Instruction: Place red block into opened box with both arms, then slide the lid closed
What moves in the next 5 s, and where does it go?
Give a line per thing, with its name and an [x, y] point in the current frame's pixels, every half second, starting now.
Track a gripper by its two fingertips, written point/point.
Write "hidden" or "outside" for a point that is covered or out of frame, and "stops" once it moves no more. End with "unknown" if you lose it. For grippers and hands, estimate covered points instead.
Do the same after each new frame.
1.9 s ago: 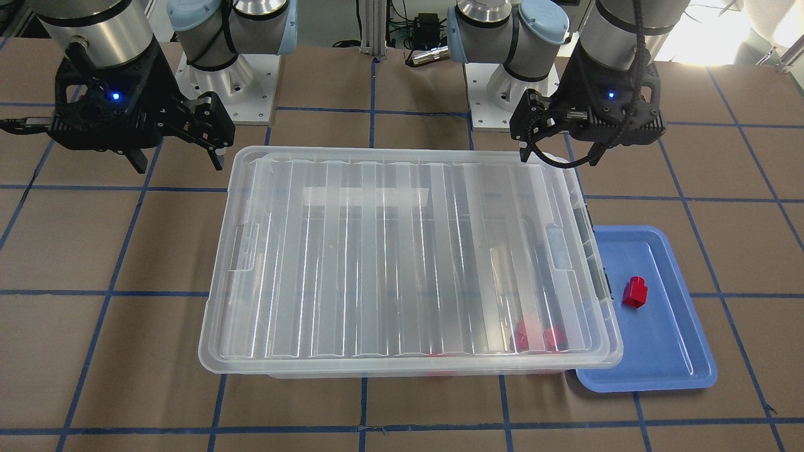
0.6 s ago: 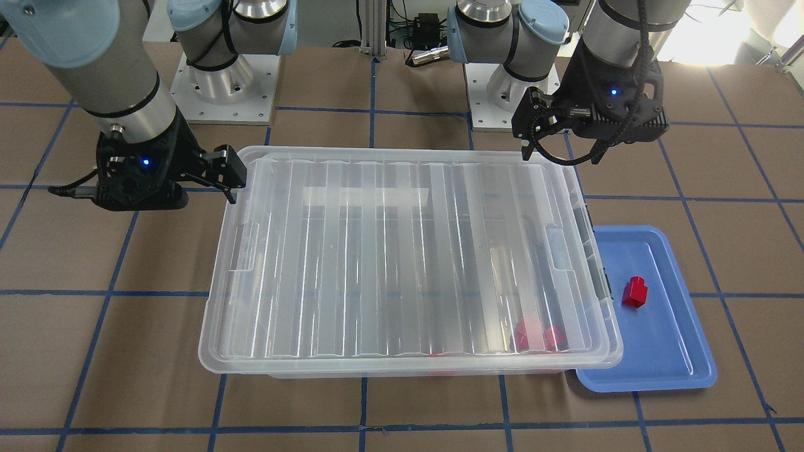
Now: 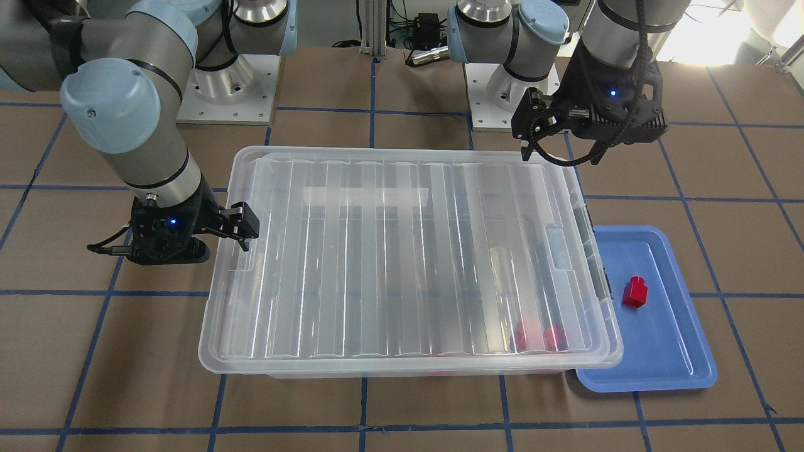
clear plastic lid: [402, 255] [372, 255] [341, 255] [309, 254] [289, 254] [285, 254] stops
red block: [634, 291] [634, 291] [634, 291] [634, 291] [634, 291] [634, 291] [634, 291] [634, 291] [641, 291] [654, 291] [650, 284]
robot's left gripper: [588, 161]/[526, 158] [589, 161]/[527, 157] [590, 161]/[527, 157] [589, 162]/[527, 158] [634, 181]/[572, 175] [719, 226]/[665, 214] [697, 274]/[650, 258] [664, 294]/[622, 277] [660, 301]/[622, 287] [643, 297]/[623, 291] [675, 284]/[657, 278]
robot's right gripper: [244, 244]/[187, 246] [220, 253]/[163, 254] [166, 258]/[108, 259] [131, 257]/[74, 255] [103, 254]/[46, 250] [96, 245]/[37, 241] [133, 185]/[64, 179] [229, 170]/[162, 169] stops

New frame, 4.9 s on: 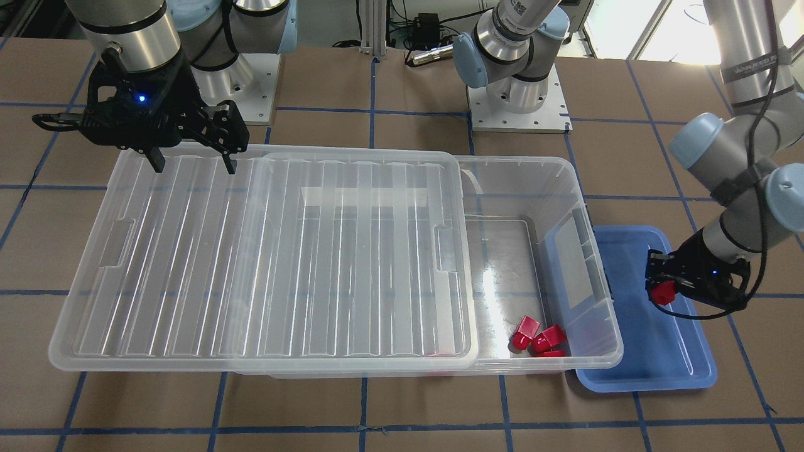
red block: [663, 291] [619, 267] [575, 244] [553, 252] [533, 257] [518, 255] [509, 255] [504, 258] stops
robot's left gripper: [663, 293]/[646, 287] [658, 254]/[638, 249] [581, 241]/[561, 238] [552, 253]/[534, 251] [539, 255]/[521, 253] [522, 255]/[506, 253] [517, 257]/[499, 255] [548, 254]/[501, 251] [570, 222]/[515, 218] [583, 187]/[525, 183] [583, 174]/[524, 170]
robot's right gripper: [231, 169]/[165, 167] [230, 169]/[164, 167] [230, 169]/[164, 167] [230, 170]/[164, 168] [230, 170]/[164, 168] [230, 170]/[164, 168] [225, 172]/[159, 169] [154, 178]/[85, 175] [62, 181]/outside [74, 216]/[13, 222] [88, 224]/[30, 231]

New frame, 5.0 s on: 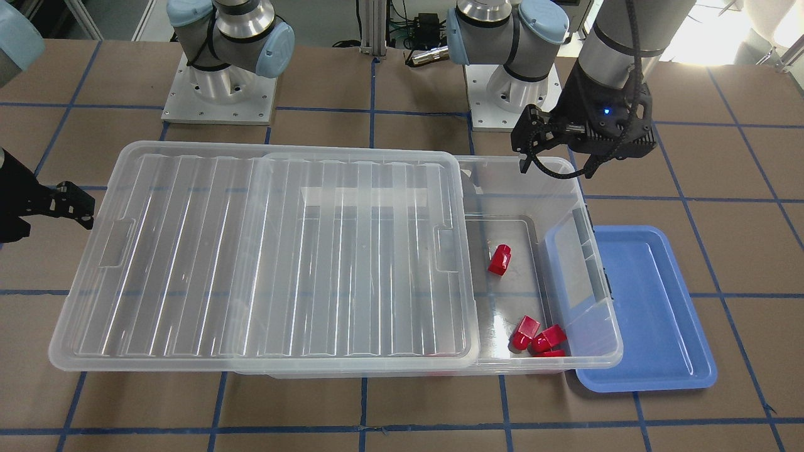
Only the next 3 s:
clear plastic lid: [281, 254] [306, 255] [347, 255] [390, 255] stops
robot's right gripper: [88, 224]/[29, 231] [117, 231]/[61, 237] [173, 235]/[118, 239] [207, 241]/[151, 243] [207, 244]/[150, 247] [207, 204]/[137, 207] [251, 162]/[182, 164]

